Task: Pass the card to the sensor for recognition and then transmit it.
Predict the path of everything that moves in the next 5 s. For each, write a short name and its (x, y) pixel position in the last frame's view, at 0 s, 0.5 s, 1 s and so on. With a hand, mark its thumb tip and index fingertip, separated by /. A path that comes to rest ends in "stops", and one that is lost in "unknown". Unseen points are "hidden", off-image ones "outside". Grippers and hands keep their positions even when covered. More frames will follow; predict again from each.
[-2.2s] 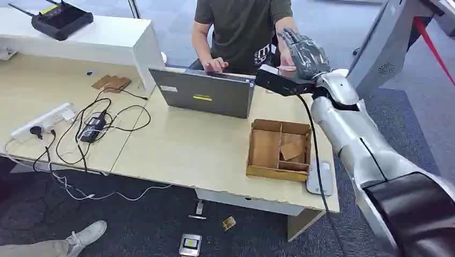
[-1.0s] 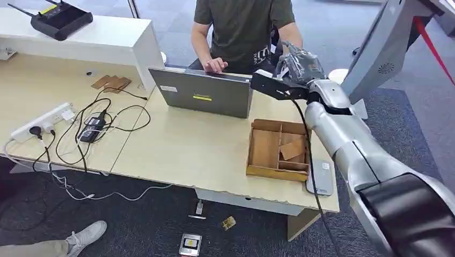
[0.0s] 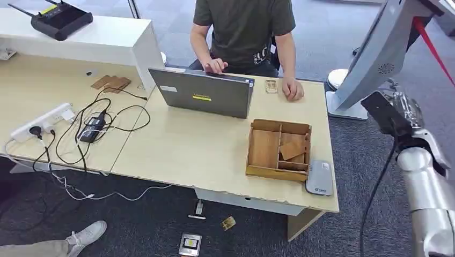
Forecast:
pale card: hidden (384, 128) hidden hidden hidden hidden hidden hidden hidden (373, 41) (303, 22)
robot hand: (375, 108)/(379, 94) (379, 133)/(388, 118) (365, 146)/(373, 131) (351, 158)/(358, 145) (337, 170)/(343, 158) (329, 172)/(334, 160) (322, 173)/(328, 161) (322, 173)/(328, 161) (342, 128)/(345, 117) (367, 72)/(366, 61) (306, 27)/(304, 16)
human hand on the right: (286, 93)/(289, 99) (285, 93)/(289, 99) (285, 93)/(289, 99) (285, 93)/(289, 99) (285, 93)/(289, 99) (285, 93)/(289, 99) (285, 93)/(289, 99) (285, 93)/(289, 99) (285, 93)/(288, 99) (285, 92)/(288, 99) (279, 72)/(282, 76)

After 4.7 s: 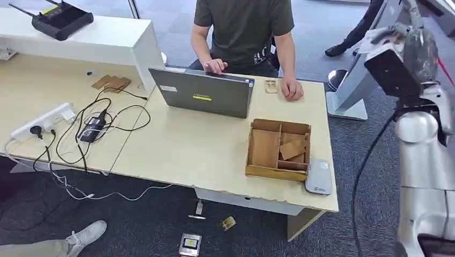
pale card: (373, 41) (268, 24) (223, 55) hidden hidden (249, 68) hidden (284, 84) (284, 87) stops
robot hand: (377, 50)/(374, 38) (270, 28)/(269, 17) (217, 66)/(221, 55) (223, 79)/(230, 70) (236, 77)/(244, 67) (241, 74)/(250, 61) (252, 64)/(267, 32) (306, 100)/(320, 63) (326, 141)/(342, 94) (310, 171)/(321, 122) (297, 181)/(304, 137)
human hand on the right: (284, 92)/(288, 99) (267, 60)/(268, 62) (227, 47)/(222, 43) (221, 62)/(225, 71) (234, 66)/(241, 71) (247, 61)/(253, 66) (271, 59)/(277, 67) (276, 71)/(281, 81) (272, 82)/(279, 93) (269, 87)/(277, 96) (267, 84)/(274, 93)

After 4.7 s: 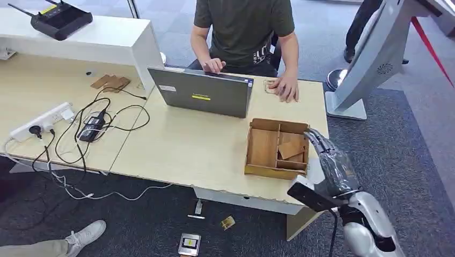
small patterned card: hidden hidden hidden hidden hidden hidden hidden hidden hidden (296, 153) (290, 121)
robot hand: (300, 180)/(307, 132) (294, 182)/(302, 141) (290, 184)/(296, 148) (288, 186)/(292, 147) (287, 187)/(292, 149) (287, 188)/(291, 150) (290, 184)/(293, 153) (293, 180)/(294, 156) (294, 172)/(295, 152) (294, 165)/(297, 148) (288, 130)/(291, 114)
human hand on the right: (269, 87)/(277, 94) (266, 82)/(272, 92) (263, 78)/(268, 91) (264, 83)/(268, 93) (264, 83)/(268, 93) (264, 84)/(267, 92) (264, 84)/(268, 92) (264, 84)/(268, 92) (264, 84)/(268, 92) (264, 84)/(268, 92) (267, 70)/(271, 78)

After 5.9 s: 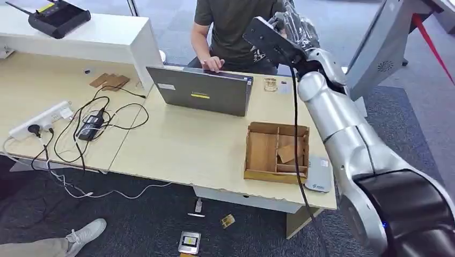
small patterned card: (274, 25) (266, 30) (259, 35) hidden (286, 80) (282, 84) stops
robot hand: (270, 33)/(274, 18) (261, 38)/(265, 24) (252, 43)/(256, 31) (245, 33)/(261, 3) (306, 11)/(314, 0) (435, 43)/(446, 28) outside outside outside outside outside
human hand on the right: (274, 30)/(278, 35) (267, 33)/(271, 39) (259, 36)/(264, 43) (272, 43)/(275, 50) (282, 78)/(288, 85) (279, 79)/(285, 87) (278, 79)/(284, 86) (277, 79)/(283, 86) stops

